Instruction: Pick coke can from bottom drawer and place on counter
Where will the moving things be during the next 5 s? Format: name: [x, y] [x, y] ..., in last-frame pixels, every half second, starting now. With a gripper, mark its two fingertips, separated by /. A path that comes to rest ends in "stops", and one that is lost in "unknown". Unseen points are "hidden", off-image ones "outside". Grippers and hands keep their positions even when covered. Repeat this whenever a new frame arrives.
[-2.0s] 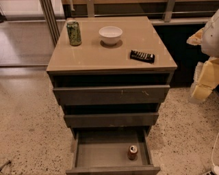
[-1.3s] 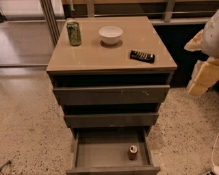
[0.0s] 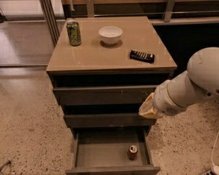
robot gripper: [139, 114]/[140, 109] [142, 118]/[143, 114] [149, 129]/[149, 124] [155, 140]/[155, 135] [156, 147]/[156, 142] [156, 148]/[157, 143] [152, 149]/[153, 145] [146, 153]/[147, 151] [145, 154]/[146, 152] [144, 156]/[144, 151] [142, 160]/[143, 149]

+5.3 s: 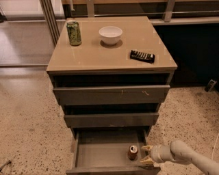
red coke can: [132, 152] [132, 152] [132, 152] [132, 152] [132, 152] [133, 152] [131, 151] [129, 146] [131, 137] [132, 134] [132, 129]
robot gripper: [140, 162]/[141, 148] [138, 163]/[140, 145] [136, 164]/[139, 142] [133, 162]/[137, 141] [130, 158]/[134, 144] [131, 157]/[134, 144] [129, 156]/[132, 144] [128, 151]/[130, 138] [130, 143]/[131, 129] [130, 140]/[131, 126] [130, 134]/[131, 120]

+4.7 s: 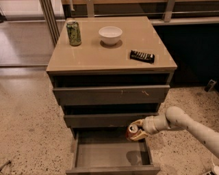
red coke can: [132, 133] [131, 126] [131, 117] [131, 106] [131, 103] [128, 94] [126, 76] [125, 75] [123, 64] [120, 56] [118, 50]
robot gripper: [131, 138]/[131, 124] [129, 132]/[130, 118] [129, 123]/[130, 108] [128, 113]/[130, 97] [128, 110]/[130, 93] [125, 101]/[128, 84] [121, 82]/[126, 65] [120, 80]/[125, 63] [117, 69]/[123, 54] [114, 60]/[120, 46] [112, 54]/[118, 41]

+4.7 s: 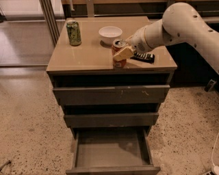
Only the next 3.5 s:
red coke can: [119, 53] [118, 49] [117, 47] [117, 47] [118, 48] [118, 48] [119, 47] [120, 46]
robot gripper: [113, 58]/[119, 44] [111, 52]/[118, 40] [111, 49]/[117, 37] [111, 48]/[117, 36] [111, 48]/[118, 37] [111, 48]/[118, 37] [112, 48]/[119, 37] [113, 48]/[119, 36]

